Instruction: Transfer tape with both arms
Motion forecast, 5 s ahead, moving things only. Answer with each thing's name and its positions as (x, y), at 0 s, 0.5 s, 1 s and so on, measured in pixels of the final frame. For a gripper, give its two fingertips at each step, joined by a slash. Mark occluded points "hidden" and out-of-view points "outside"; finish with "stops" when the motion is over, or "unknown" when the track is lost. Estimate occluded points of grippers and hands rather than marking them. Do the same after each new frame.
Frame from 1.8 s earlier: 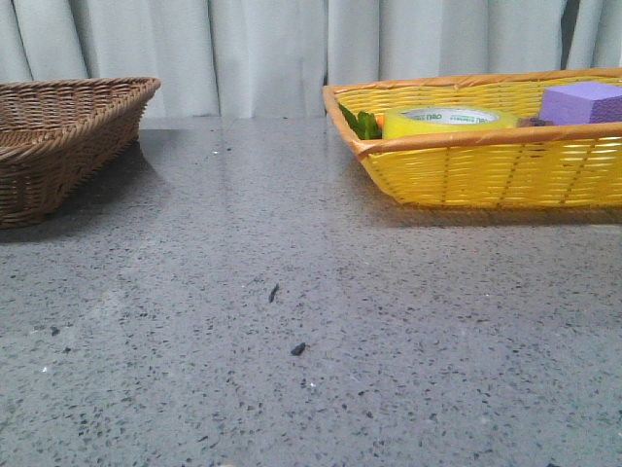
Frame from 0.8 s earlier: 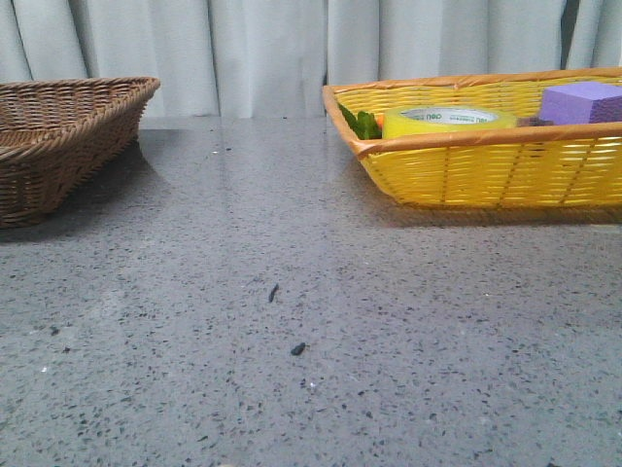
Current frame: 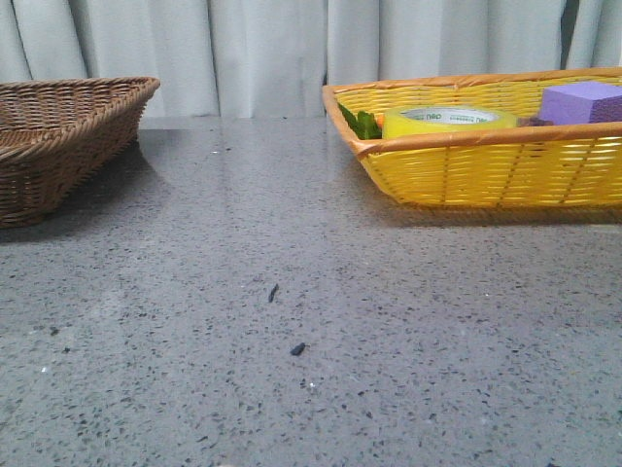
yellow tape roll: (450, 141) (450, 141) (450, 141) (450, 141) (450, 141) (450, 141) (450, 141) (450, 141) (450, 141) (450, 141) (473, 140)
right gripper: outside outside outside outside outside outside outside outside (399, 67)/(467, 68) (395, 130)/(451, 129) (407, 145)/(437, 143)

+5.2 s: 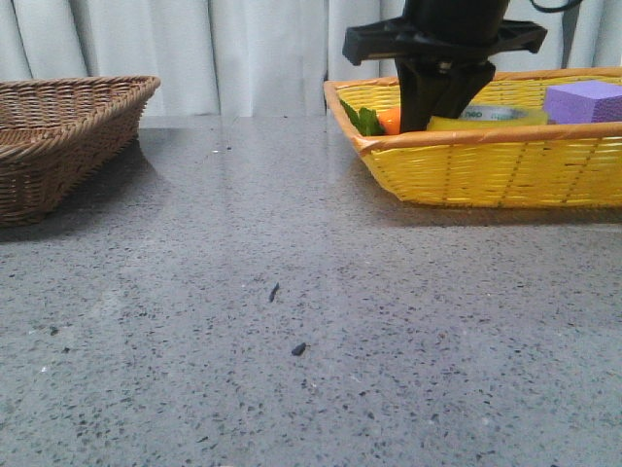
yellow tape roll: (485, 140) (398, 148) (312, 156) (225, 164) (216, 179) (210, 188) stops
left gripper: outside outside outside outside outside outside outside outside (229, 103)/(194, 95) (271, 174)/(228, 160) (270, 189)/(232, 173)
right gripper: (413, 146)/(432, 143) (327, 157)/(348, 151) (241, 169)/(263, 159) (155, 180)/(179, 167) (134, 100)/(187, 88) (121, 53)/(191, 41) outside outside outside outside outside

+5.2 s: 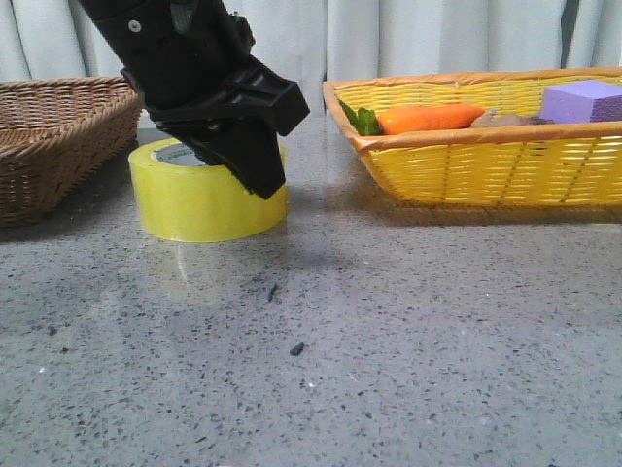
yellow tape roll: (210, 188) (217, 82) hidden hidden (0, 111) (0, 122) (0, 136) stops
left gripper: (270, 195)/(233, 179) (273, 86)/(249, 72) outside outside (18, 108)/(0, 97) (21, 97)/(0, 87) (25, 84)/(0, 74) outside outside outside outside

